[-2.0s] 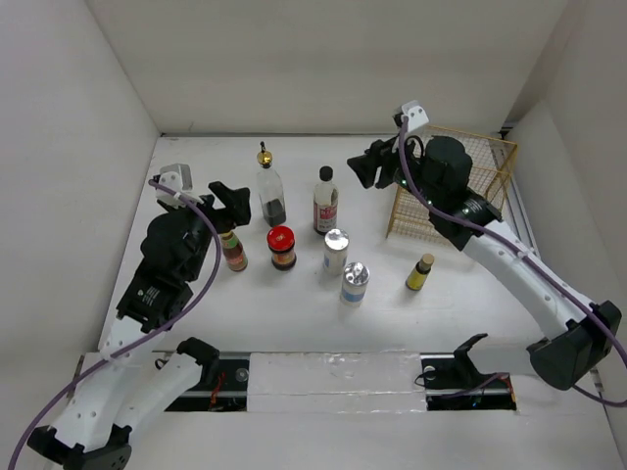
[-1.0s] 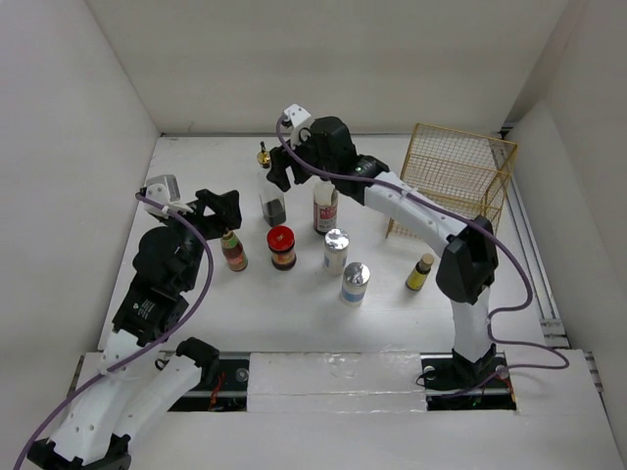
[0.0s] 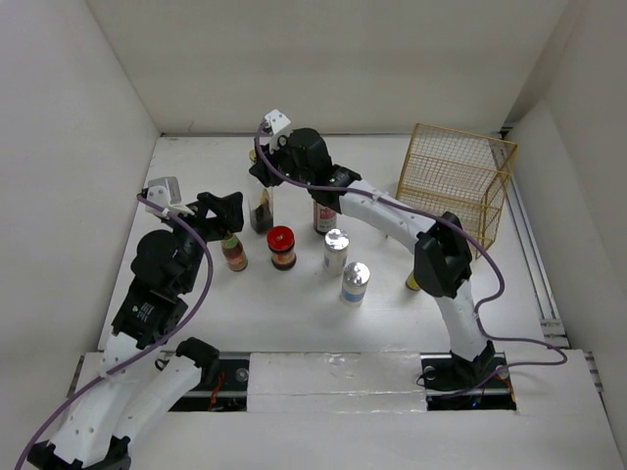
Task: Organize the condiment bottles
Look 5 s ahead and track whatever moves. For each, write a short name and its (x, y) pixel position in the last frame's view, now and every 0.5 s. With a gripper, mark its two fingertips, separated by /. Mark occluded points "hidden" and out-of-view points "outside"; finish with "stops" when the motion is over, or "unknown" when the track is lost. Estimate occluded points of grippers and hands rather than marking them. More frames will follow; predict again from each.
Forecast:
glass cruet with gold spout: (260, 199) (349, 130) (426, 83) (449, 103) (449, 123) (433, 147) (428, 154) stops
robot's right gripper: (250, 169)/(258, 163) (305, 79)/(315, 75) (444, 30)/(456, 31) (465, 55)/(478, 56) (462, 78)/(474, 79) (440, 110)/(451, 111) (431, 119)/(448, 121) (438, 96)/(452, 97) (325, 169)/(344, 151) (313, 184)/(322, 173) (316, 166)/(323, 160)

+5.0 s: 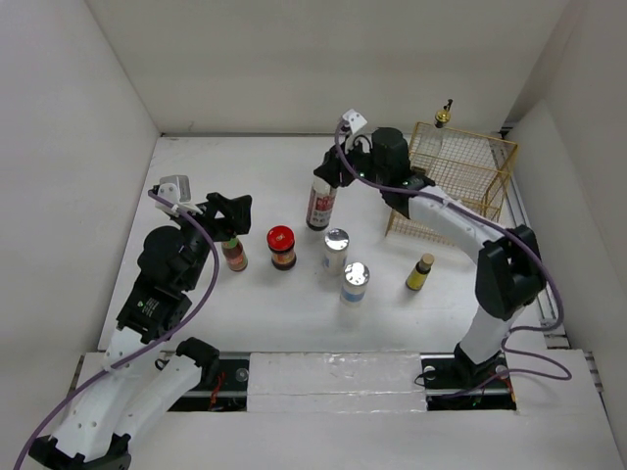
clear bottle with black cap: (323, 196) (416, 138) (467, 128) (487, 116) (481, 134) (466, 150) (453, 161) stops
robot's left gripper: (219, 199)/(248, 195) (217, 200)/(245, 196) (218, 200)/(247, 196) (218, 200)/(247, 196) (218, 199)/(247, 196) (218, 199)/(247, 196) (219, 199)/(248, 196) (219, 199)/(248, 196) (217, 199)/(246, 194) (185, 208)/(211, 193) (166, 213)/(189, 196)
robot's right gripper: (314, 170)/(322, 163) (427, 93)/(441, 90) (485, 92)/(498, 95) (507, 67)/(521, 70) (501, 82)/(515, 85) (483, 105)/(496, 107) (461, 129)/(472, 131) (461, 110)/(489, 117) (377, 165)/(387, 163) (255, 233)/(268, 213) (224, 245)/(234, 225)

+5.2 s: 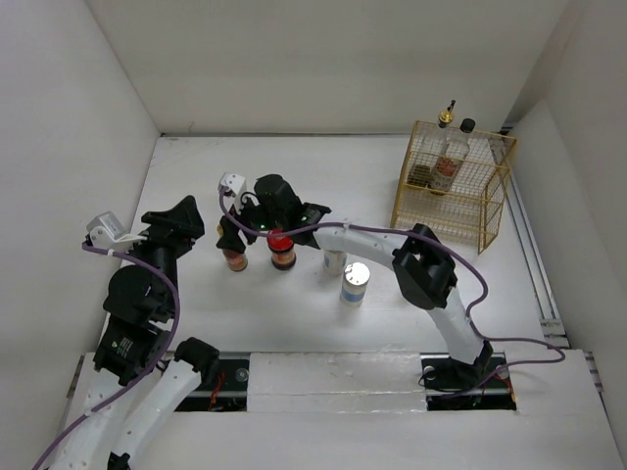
red sauce bottle with yellow cap: (233, 250) (240, 252) (354, 167) (468, 144) (502, 141) (496, 147) (475, 174) stops
robot's left gripper: (166, 213)/(188, 196) (165, 214)/(186, 197) (173, 213)/(196, 197) (181, 211)/(205, 196) (182, 210)/(205, 196) (184, 209)/(207, 195) (183, 209)/(207, 195) (184, 209)/(208, 195) (183, 209)/(210, 194) (186, 209)/(216, 194) (186, 209)/(216, 194)
robot's right gripper: (218, 244)/(226, 228) (230, 230)/(235, 222) (385, 119)/(397, 115) (490, 127)/(503, 131) (529, 96)/(543, 102) (515, 113)/(528, 118) (483, 149)/(496, 153) (486, 134)/(510, 142) (336, 175)/(356, 163) (282, 253)/(300, 230) (276, 254)/(289, 237)

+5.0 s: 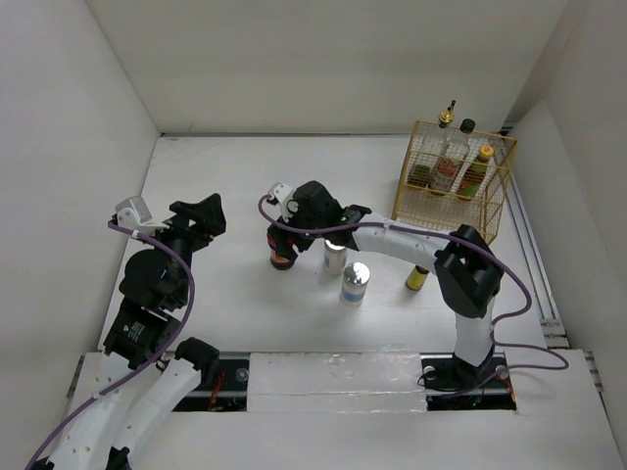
jar with red lid: (281, 248) (277, 246) (286, 256) (286, 259) (296, 231) (413, 153) (433, 161) (426, 177) (419, 191) stops
robot's right gripper: (276, 254)/(289, 237) (267, 223)/(275, 214) (263, 252)/(282, 229) (274, 262)/(289, 244) (285, 226)/(303, 207) (407, 132)/(435, 128) (426, 141)/(452, 140) (417, 162)/(441, 161) (409, 176)/(434, 176) (400, 159)/(415, 157) (324, 249)/(349, 230)

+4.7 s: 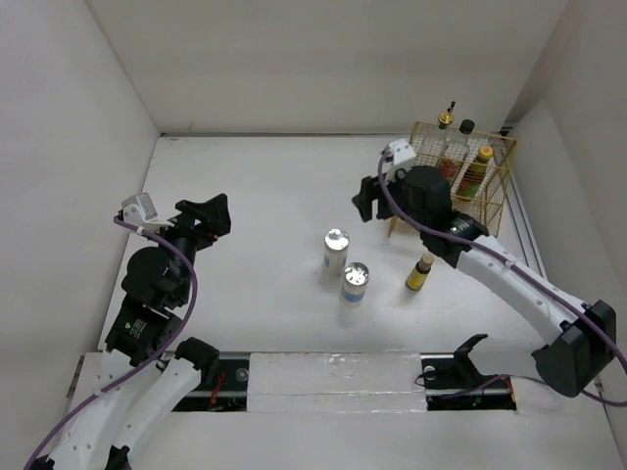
white shaker with silver lid: (335, 252) (335, 252) (345, 226) (464, 162) (461, 176) (454, 188) (452, 195) stops
blue-label shaker with silver lid: (355, 284) (355, 284) (355, 284) (355, 284) (355, 284) (355, 284) (355, 284) (355, 284) (364, 274) (396, 241) (428, 208)
robot's right gripper: (354, 197)/(378, 187) (323, 256)/(347, 237) (335, 225)/(354, 214) (466, 151)/(493, 155) (463, 162)/(486, 166) (450, 173)/(472, 177) (446, 169)/(474, 176) (377, 216)/(401, 205) (344, 289)/(365, 266) (362, 249)/(381, 237) (428, 189)/(452, 188)

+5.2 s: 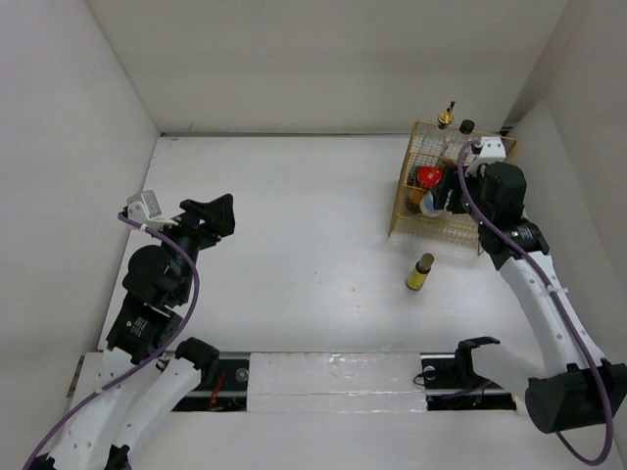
blue-label shaker with silver lid: (438, 198) (424, 208) stops
small yellow-label bottle: (419, 273) (419, 273) (419, 273) (419, 273) (419, 273) (429, 261) (457, 198) (457, 214) (458, 220) (457, 219) hidden
robot's left gripper: (199, 206)/(229, 194) (199, 206)/(229, 194) (200, 206)/(229, 194) (200, 206)/(230, 194) (199, 206)/(229, 195) (199, 206)/(229, 195) (202, 206)/(232, 195) (202, 206)/(232, 195) (205, 206)/(235, 195) (207, 206)/(240, 194) (209, 206)/(243, 195)
robot's right gripper: (432, 187)/(455, 186) (418, 195)/(439, 194) (409, 204)/(439, 202) (424, 219)/(458, 219) (410, 264)/(433, 263) (422, 255)/(433, 255) (467, 183)/(480, 186) (471, 190)/(482, 193) (463, 201)/(474, 204) (454, 190)/(485, 198) (393, 164)/(426, 152)

